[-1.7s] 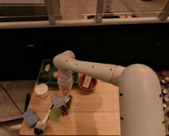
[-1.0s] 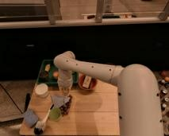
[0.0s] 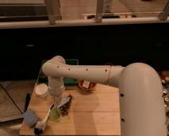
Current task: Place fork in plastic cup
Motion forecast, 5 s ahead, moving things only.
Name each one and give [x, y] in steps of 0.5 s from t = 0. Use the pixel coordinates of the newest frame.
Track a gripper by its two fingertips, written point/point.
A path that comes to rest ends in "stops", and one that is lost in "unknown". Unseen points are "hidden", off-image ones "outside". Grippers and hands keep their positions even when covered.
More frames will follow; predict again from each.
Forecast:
clear plastic fork: [57, 110] [54, 113] [52, 115] [53, 116] [53, 116] [54, 115] [55, 112] [55, 108] [54, 107] stops
robot's right gripper: [57, 106]/[55, 107] [54, 111]/[53, 111] [52, 113]/[51, 113] [52, 114]/[50, 114] [53, 114]/[51, 114] [59, 113]/[46, 115] [63, 111]/[41, 115] [63, 111]/[41, 115] [62, 111]/[40, 115] stops

